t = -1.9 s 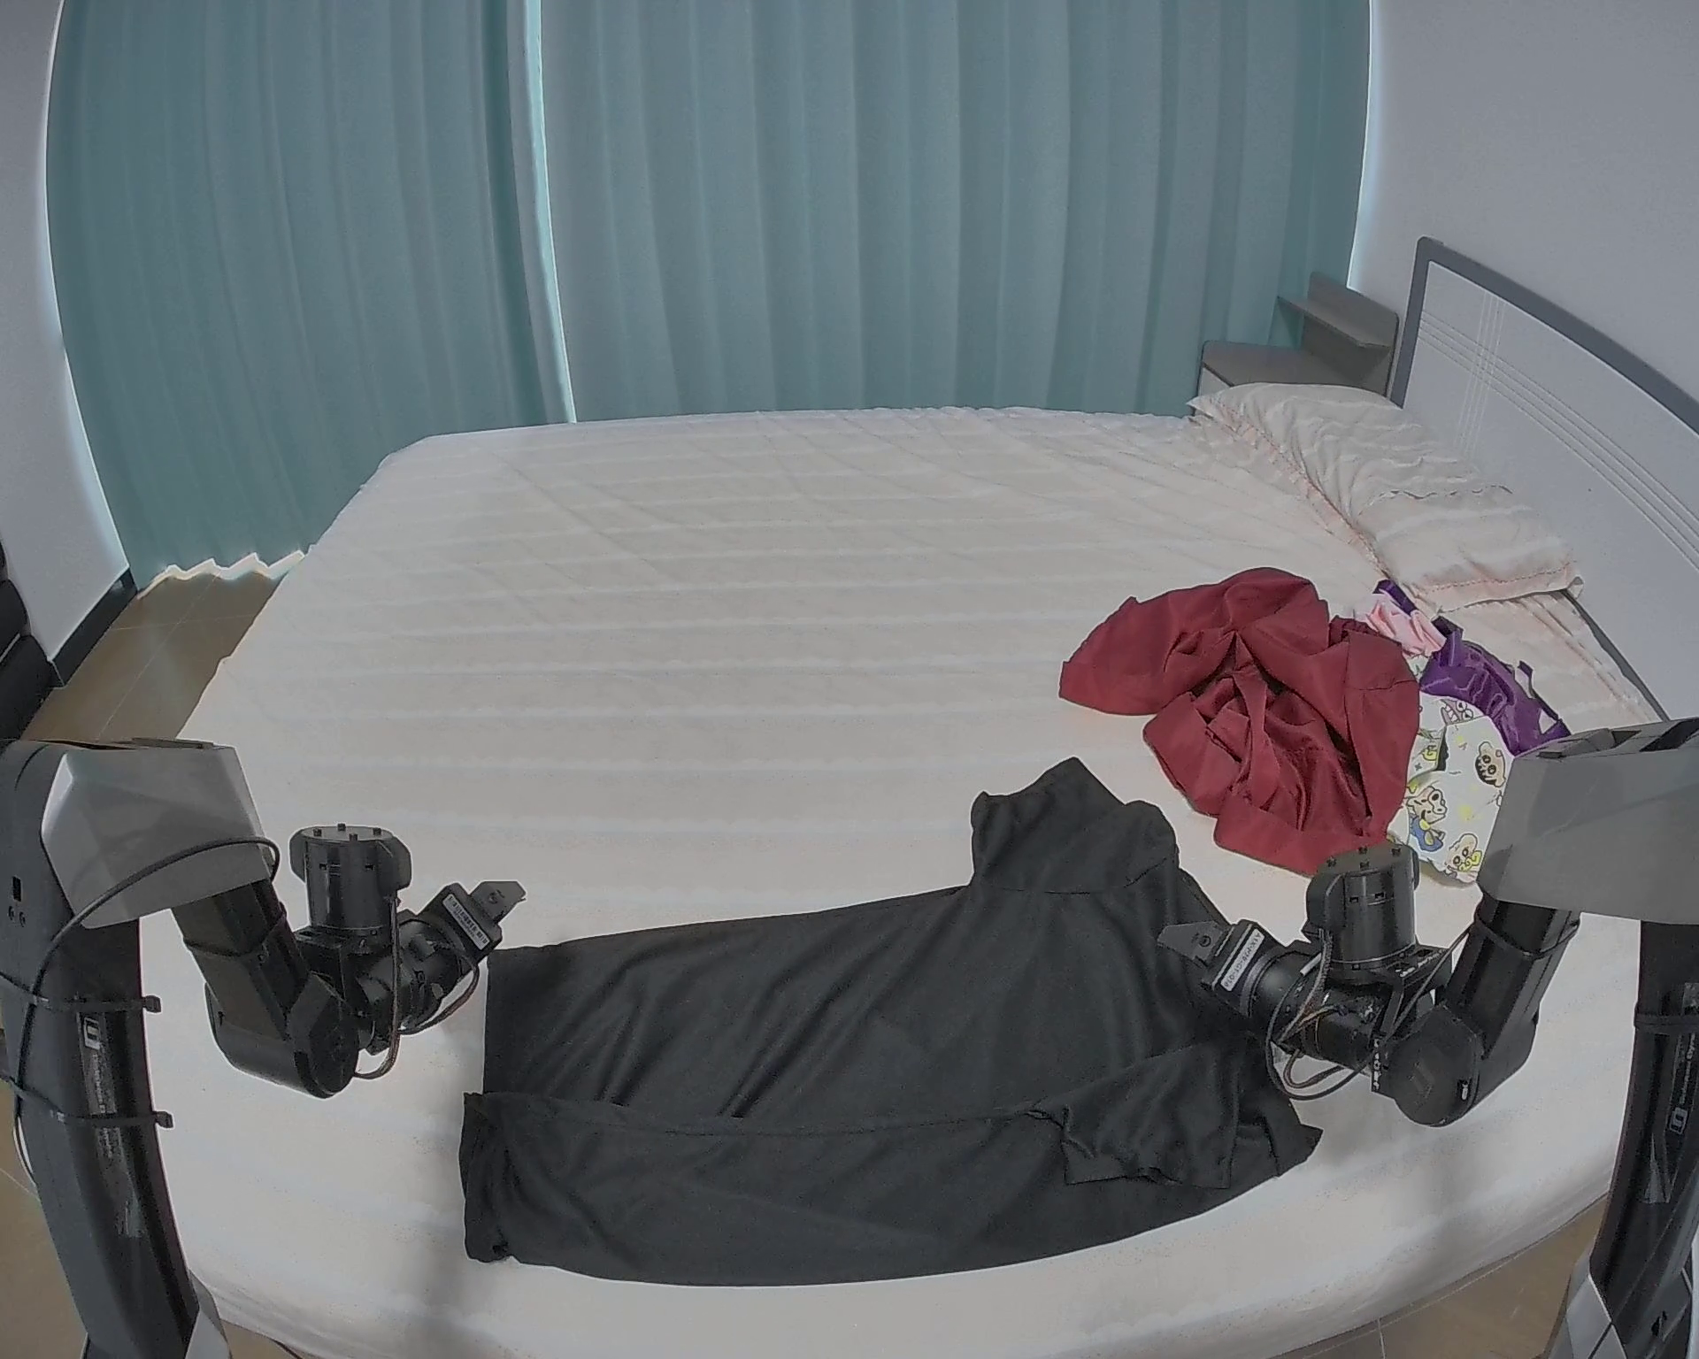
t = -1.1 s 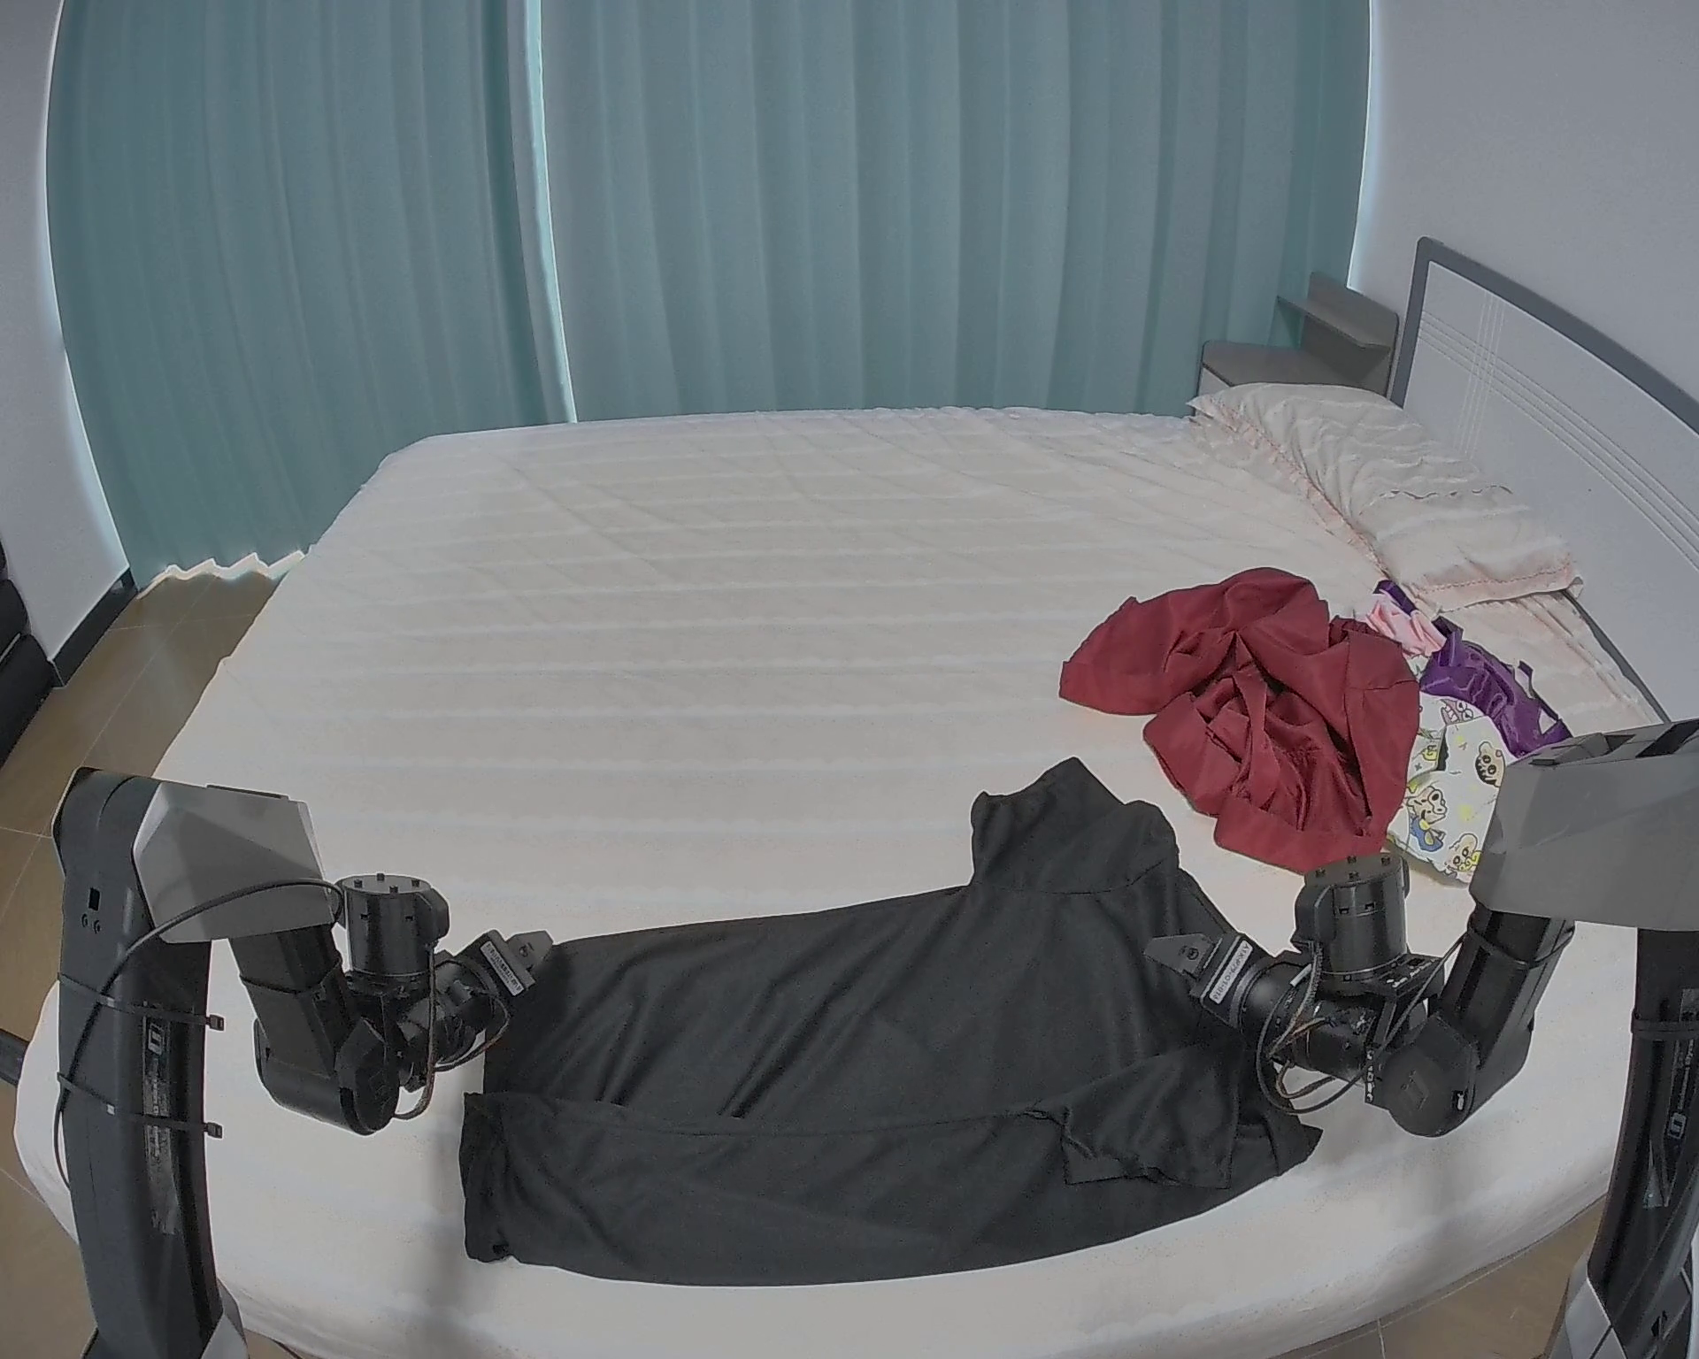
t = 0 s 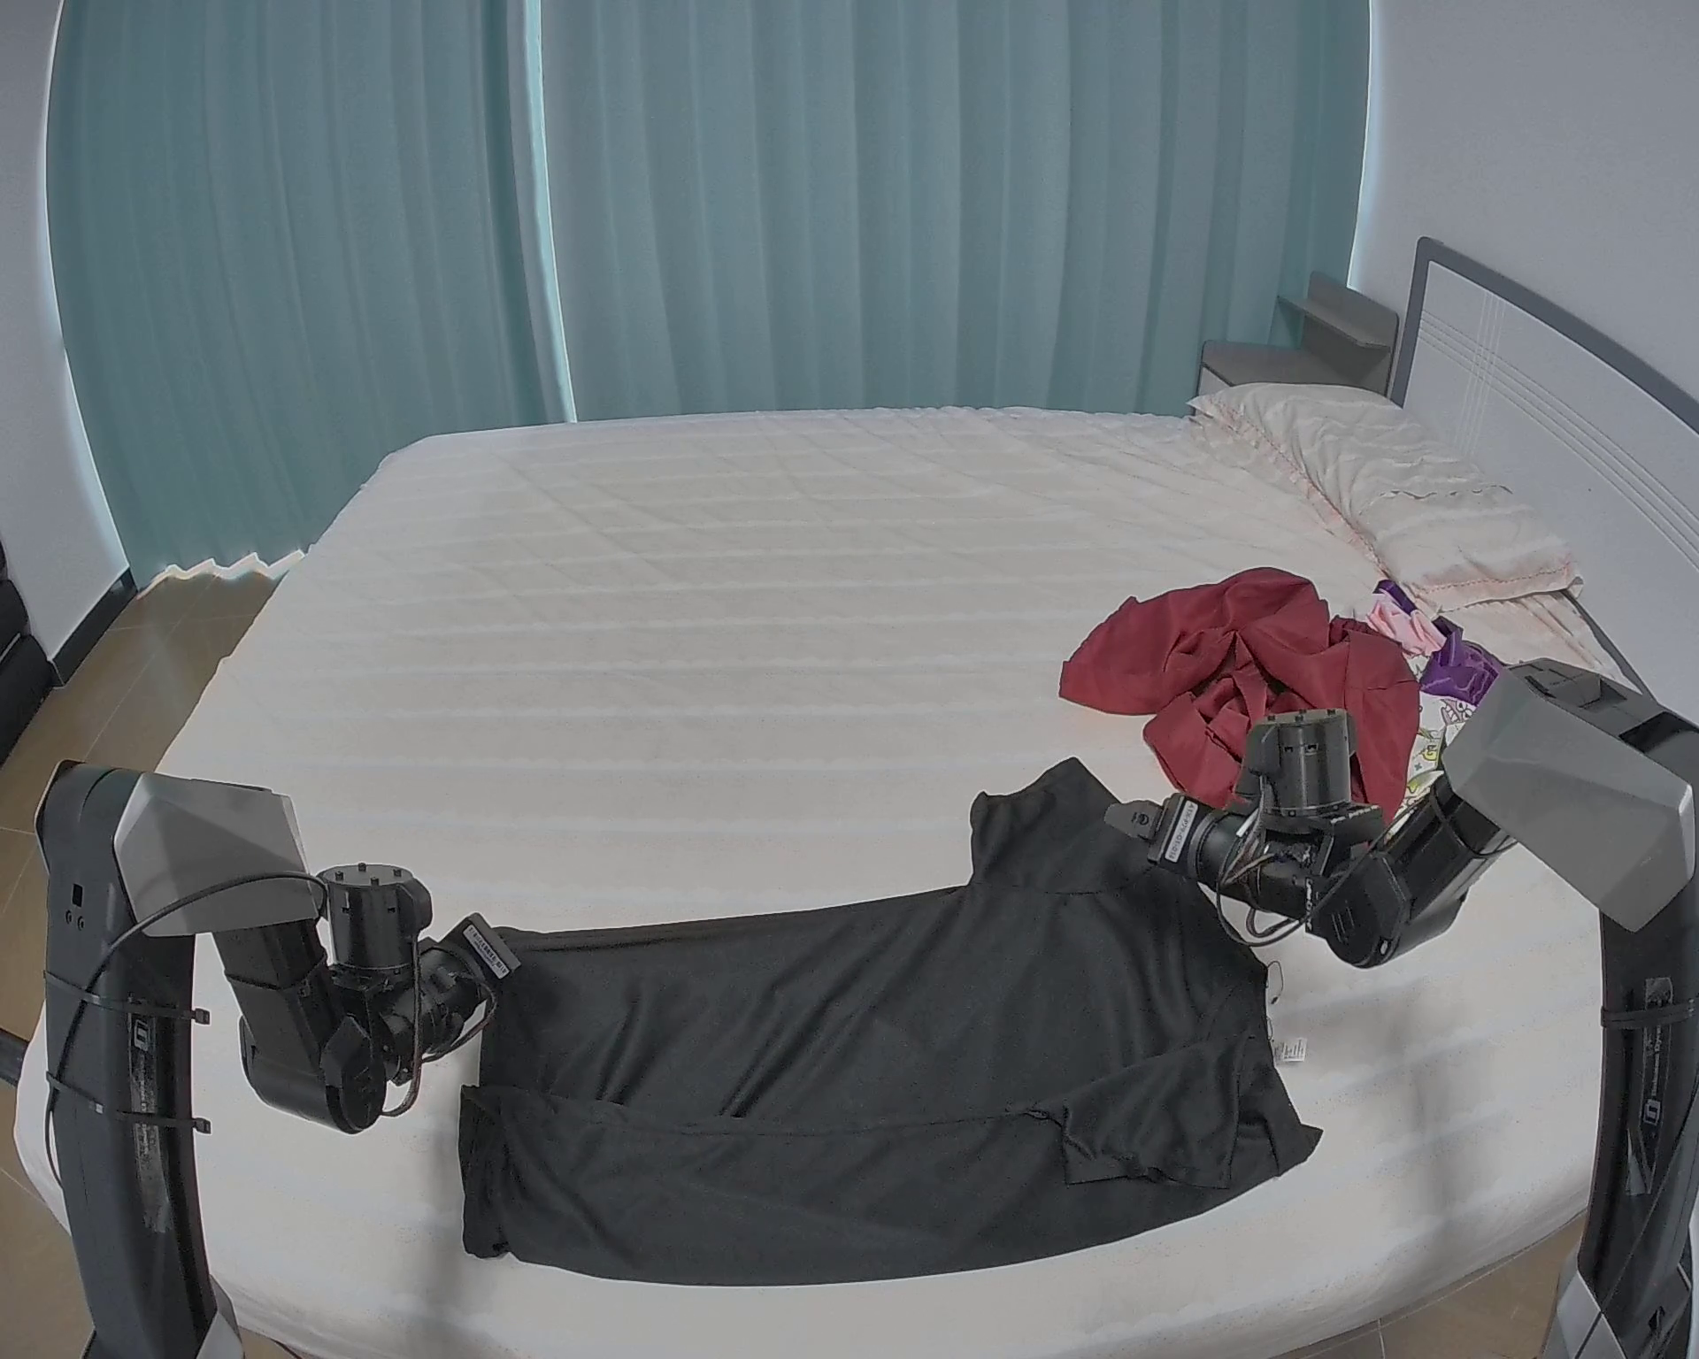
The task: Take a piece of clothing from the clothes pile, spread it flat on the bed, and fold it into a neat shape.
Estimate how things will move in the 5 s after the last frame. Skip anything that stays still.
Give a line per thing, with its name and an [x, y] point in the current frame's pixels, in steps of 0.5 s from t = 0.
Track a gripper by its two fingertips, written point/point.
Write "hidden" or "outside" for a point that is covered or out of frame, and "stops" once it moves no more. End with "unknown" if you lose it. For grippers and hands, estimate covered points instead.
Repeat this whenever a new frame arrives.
black T-shirt: [900, 1064] [900, 1066] [900, 1067] [898, 1065] [896, 1063] [893, 1068] [889, 1093] [889, 1124] stops
robot's left gripper: [494, 950]/[497, 947] [489, 957]/[494, 954] [486, 967]/[490, 963] [477, 953]/[481, 950] [460, 941]/[464, 937] [454, 945]/[457, 942] [454, 985]/[458, 982] [443, 1061]/[449, 1060] [427, 1116]/[475, 1113] [399, 1086]/[479, 1055] [387, 1038]/[439, 970]
robot's right gripper: [1115, 813]/[1203, 852] [1100, 779]/[1186, 807] [1090, 806]/[1155, 823] [1140, 809]/[1145, 811] [1161, 785]/[1166, 787] [1182, 807]/[1187, 809] [1215, 880]/[1220, 882] [1231, 976]/[1236, 978] [1195, 1007]/[1260, 1019] [1171, 948]/[1258, 978] [1136, 974]/[1219, 1003]

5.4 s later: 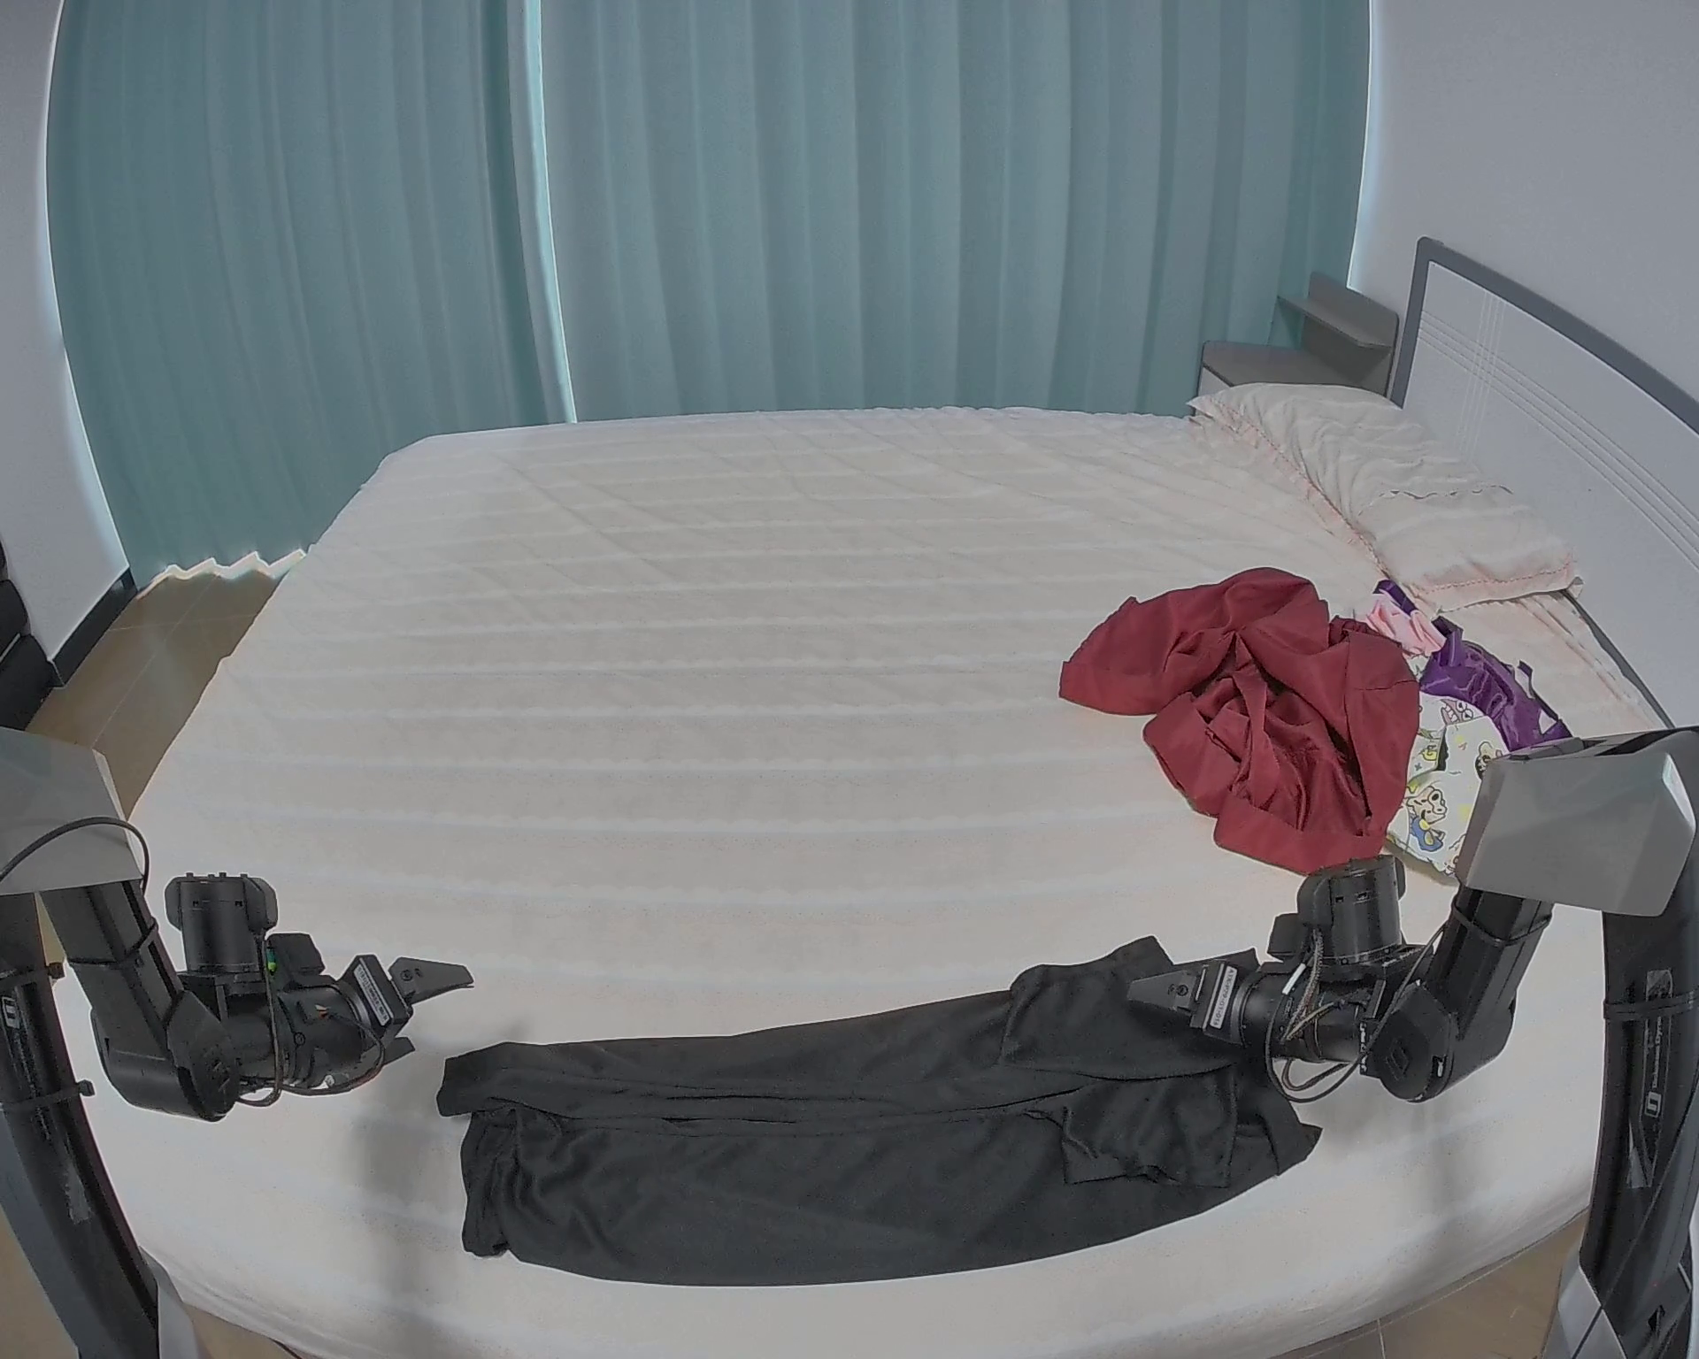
black T-shirt: [887, 1131] [887, 1131] [887, 1133] [887, 1133] [887, 1090] [885, 1052] [884, 1046] [883, 1047] [876, 1052] stops
robot's left gripper: [409, 1042]/[467, 977] [415, 1049]/[474, 985] [416, 1051]/[477, 989] [415, 1059]/[480, 1003] [411, 1069]/[483, 1019] [438, 1141]/[527, 1125] [479, 1142]/[522, 1141] [488, 1161]/[493, 1161] [461, 1190]/[467, 1191] [436, 1198]/[456, 1203] [396, 1147]/[483, 1150]
robot's right gripper: [1136, 987]/[1219, 1016] [1189, 1016]/[1193, 1017] [1217, 1033]/[1228, 1035] [1192, 992]/[1275, 1016] stops

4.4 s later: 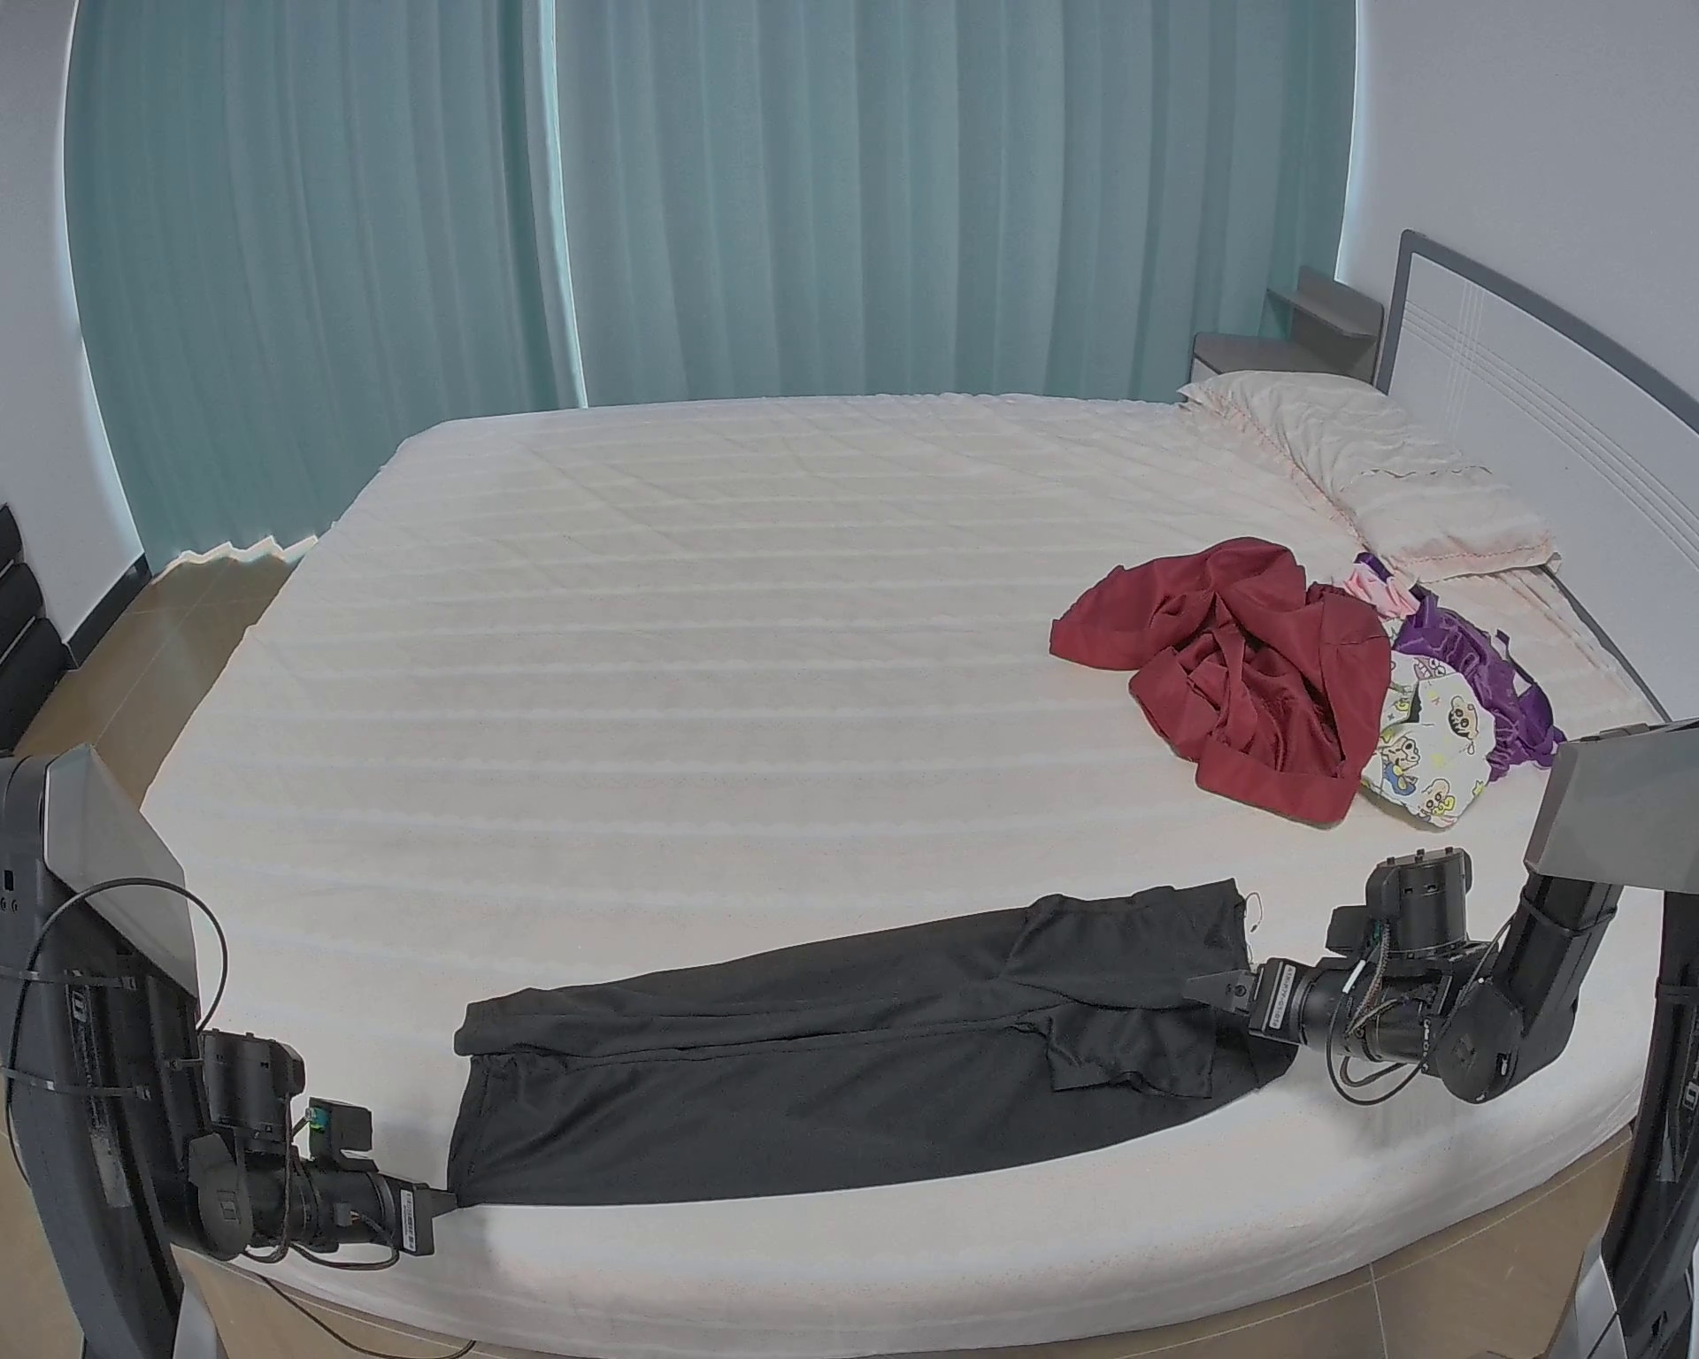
black T-shirt: [871, 1056] [871, 1055] [871, 1055] [871, 1054] [871, 1054] [871, 1054] [867, 1046] [861, 1034] [855, 1022] [858, 1033] [860, 1045]
robot's left gripper: [444, 1200]/[450, 1201] [395, 1158]/[485, 1173] [426, 1079]/[503, 1024] [468, 1019]/[507, 982] [475, 995]/[479, 991] [475, 993]/[479, 989] [458, 957]/[462, 953] [439, 914]/[442, 910] [433, 889]/[436, 884] [440, 986]/[445, 983] [456, 1053]/[461, 1051]
robot's right gripper: [1191, 984]/[1274, 1007] [1191, 984]/[1274, 1007] [1191, 982]/[1274, 1005] [1191, 985]/[1274, 1008] [1188, 950]/[1267, 984] [1175, 948]/[1233, 971] [1205, 934]/[1210, 937] [1218, 875]/[1223, 879] [1227, 853]/[1231, 856] [1239, 914]/[1244, 918] [1236, 973]/[1241, 975]

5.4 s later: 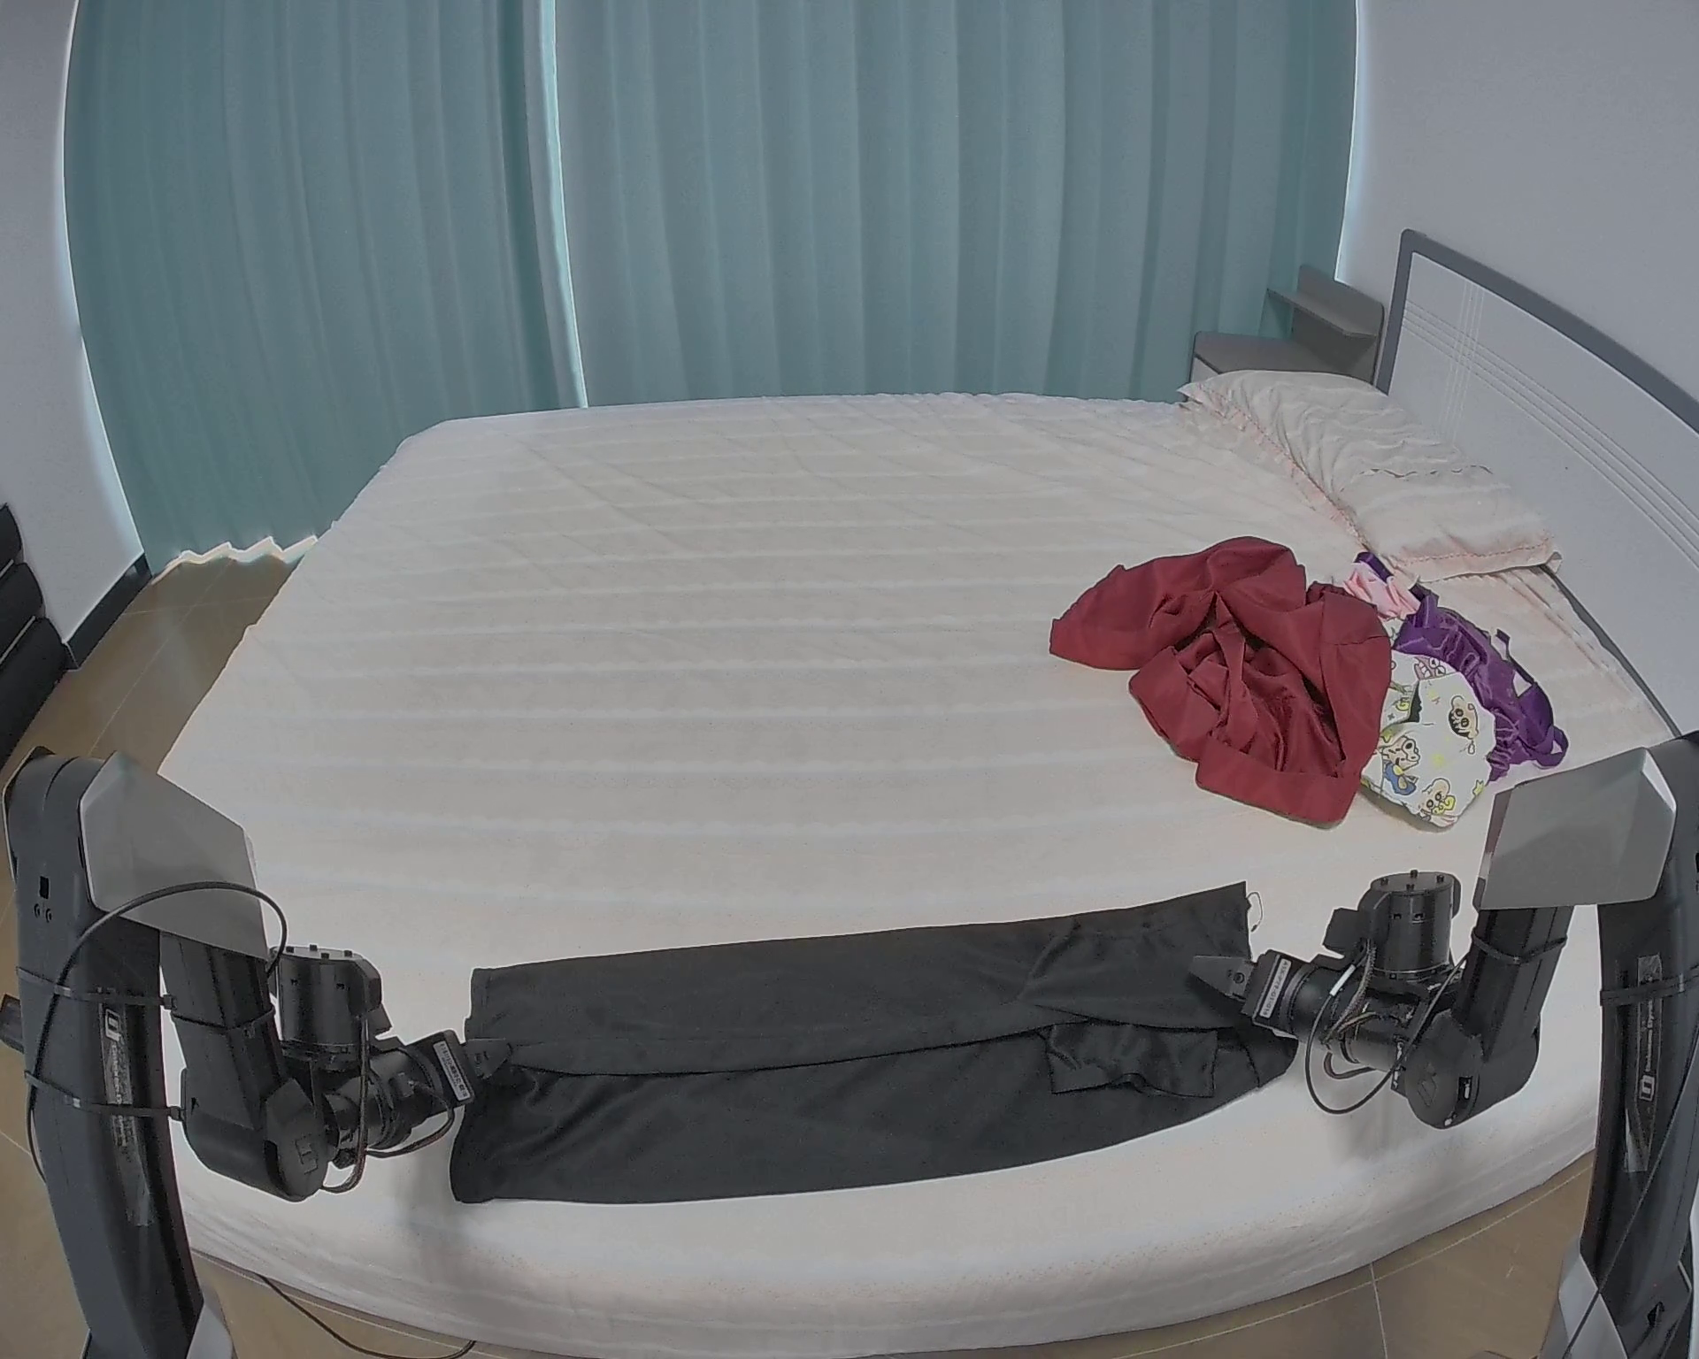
robot's left gripper: [422, 1077]/[499, 1048] [415, 1031]/[485, 967] [440, 1011]/[499, 934] stops
robot's right gripper: [1200, 960]/[1275, 987] [1209, 881]/[1282, 920] [1145, 898]/[1221, 934] [1192, 918]/[1196, 920] [1172, 893]/[1226, 919] [1060, 859]/[1149, 886] [1011, 905]/[1111, 907] [1048, 906]/[1054, 905] [1048, 902]/[1056, 901] [1002, 912]/[1104, 898] [1036, 912]/[1041, 911]

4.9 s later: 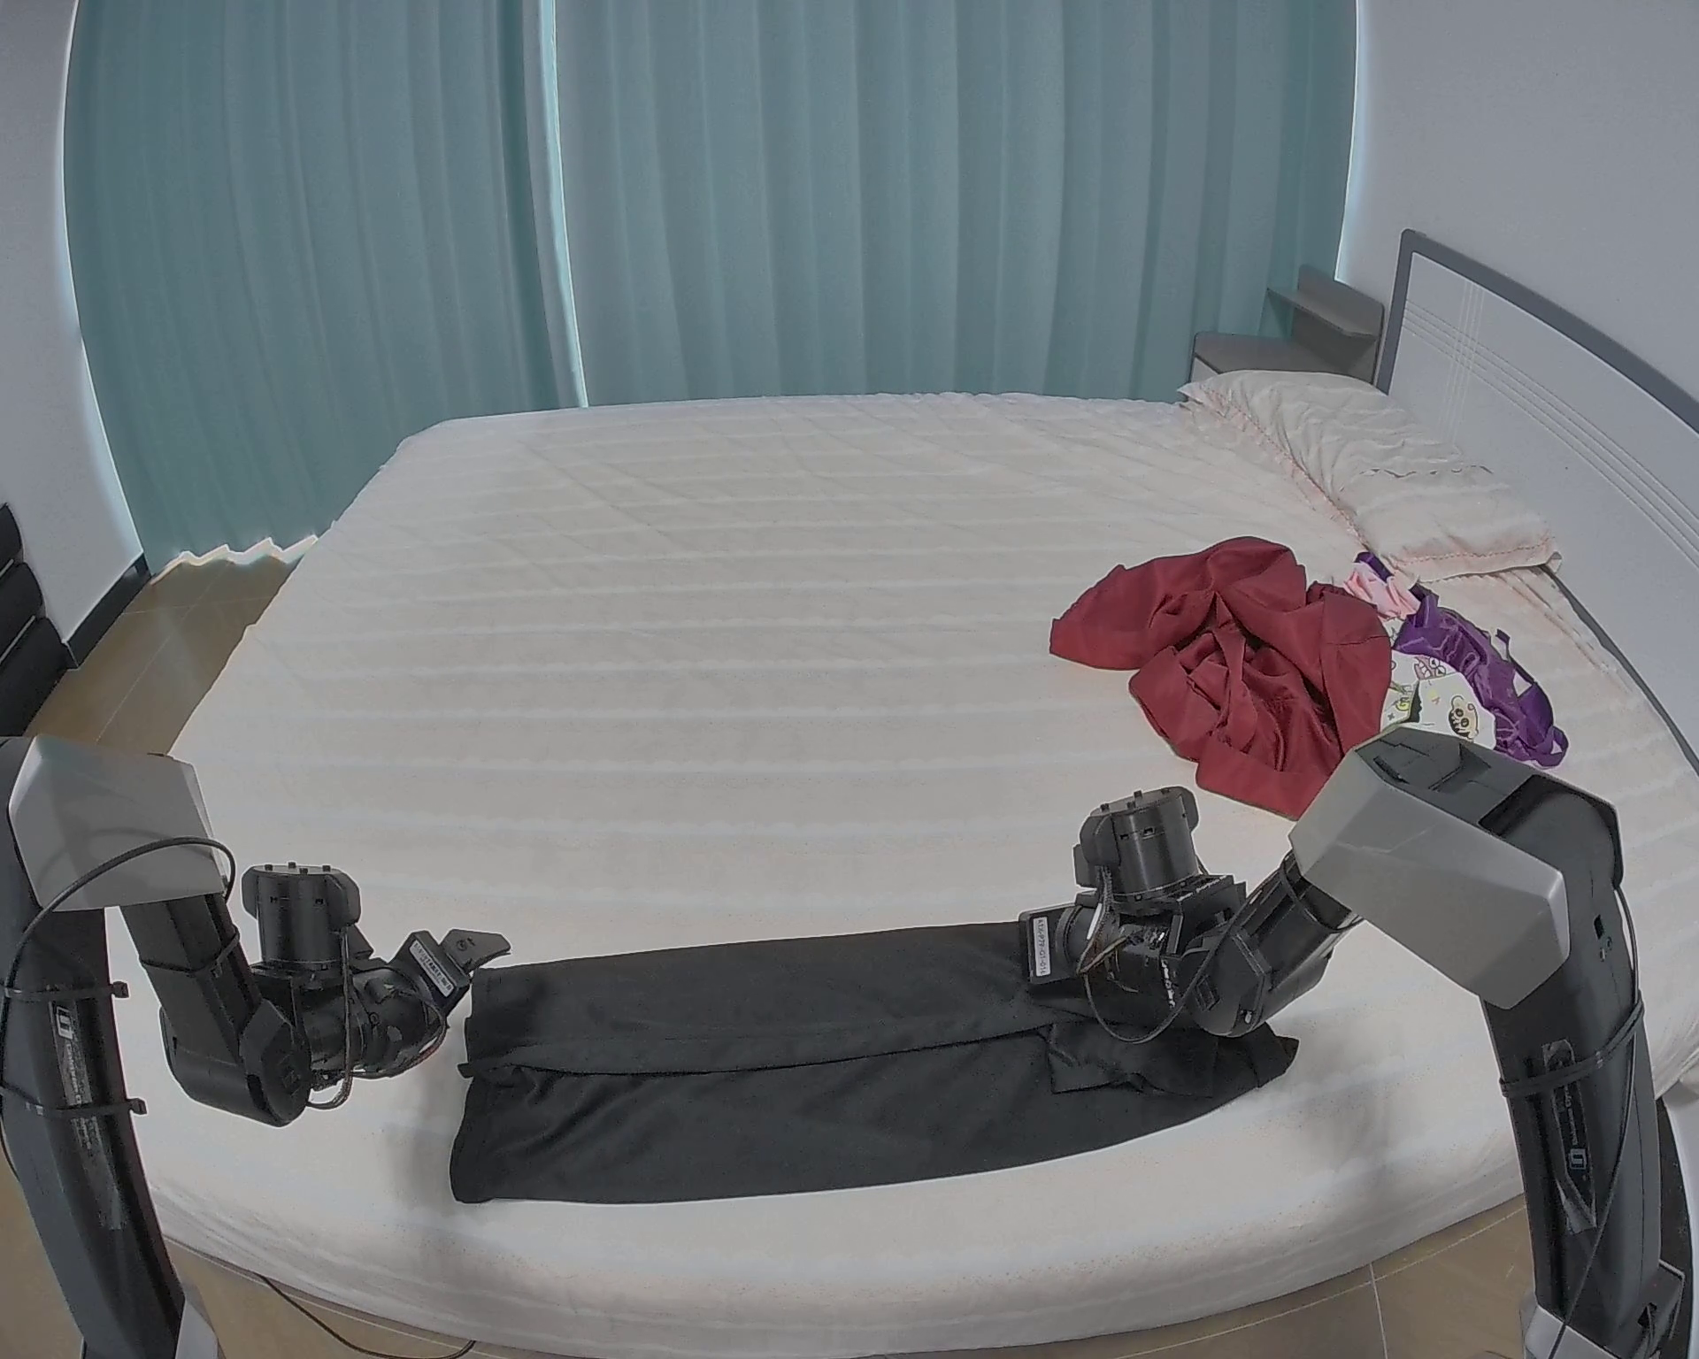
black T-shirt: [863, 1054] [863, 1054] [863, 1054] [863, 1022] [863, 1006] stops
robot's left gripper: [442, 1021]/[503, 946] [443, 1021]/[503, 947] [442, 1040]/[509, 973] [443, 1049]/[514, 987] stops
robot's right gripper: [1040, 920]/[1046, 919] [1020, 911]/[1048, 906] [1026, 880]/[1135, 883] [1070, 957]/[1164, 1020] [1028, 989]/[1123, 1054] [1045, 1000]/[1112, 1034] [1086, 1035]/[1092, 1037] [1051, 1019]/[1128, 1047] [1027, 987]/[1128, 1032] [1092, 1015]/[1097, 1017] [1106, 1023]/[1112, 1025]

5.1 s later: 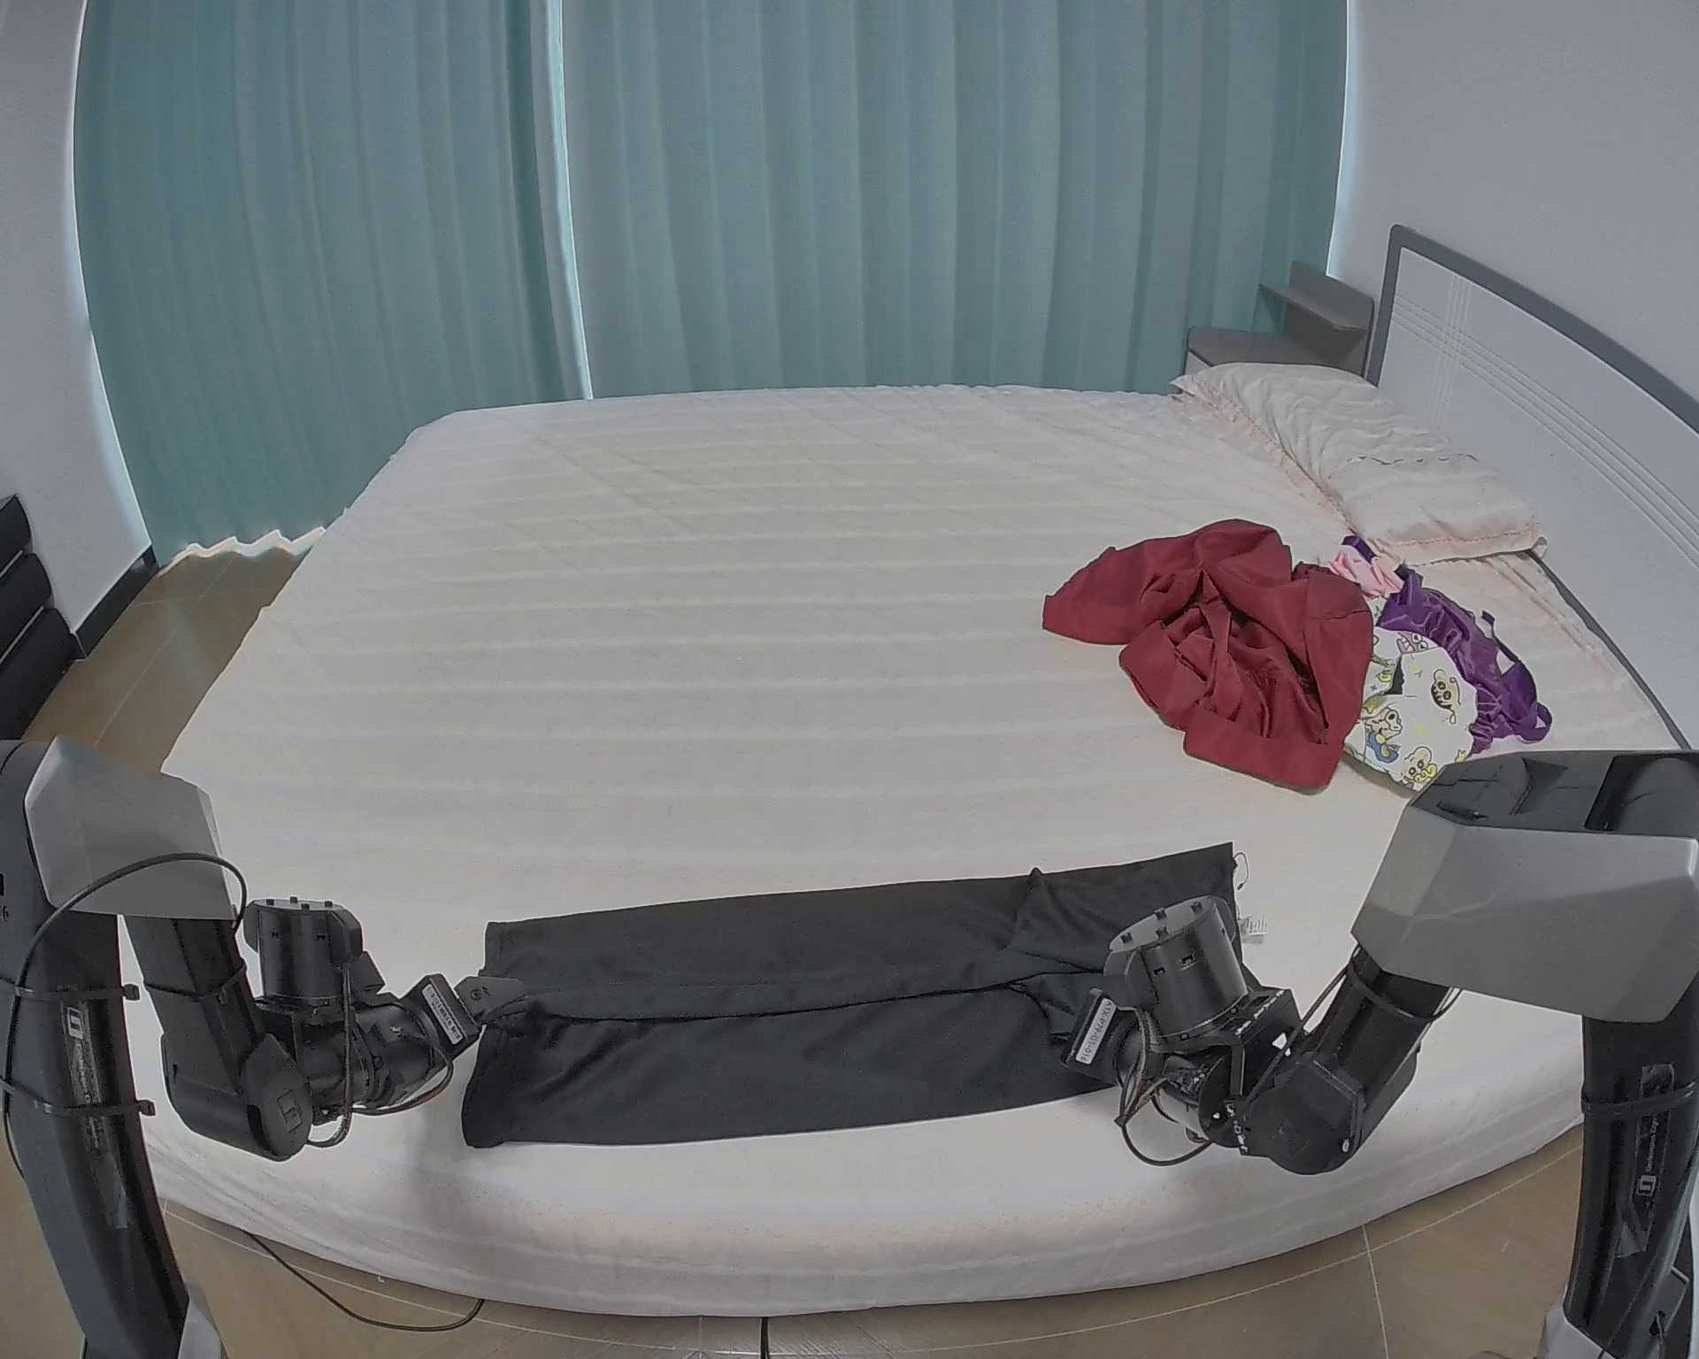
black T-shirt: [863, 1006] [863, 1006] [863, 1006] [863, 1006] [863, 1006] [863, 1006] [863, 1006] [863, 1025] [865, 1104] stops
robot's left gripper: [447, 1050]/[518, 990] [447, 1049]/[518, 990] [447, 1049]/[518, 990] [447, 1049]/[518, 990] [447, 1049]/[517, 990] [439, 1025]/[510, 965] [430, 1008]/[500, 948] [426, 1005]/[497, 944] [421, 1036]/[506, 999] [447, 1100]/[544, 1088] [461, 1126]/[561, 1119]
robot's right gripper: [1105, 1025]/[1110, 1027] [1092, 1032]/[1126, 1042] [1091, 994]/[1201, 1031] [1034, 959]/[1139, 1004] [1011, 999]/[1118, 1038] [1134, 907]/[1229, 966] [1202, 910]/[1284, 977] [1205, 919]/[1288, 985] stops

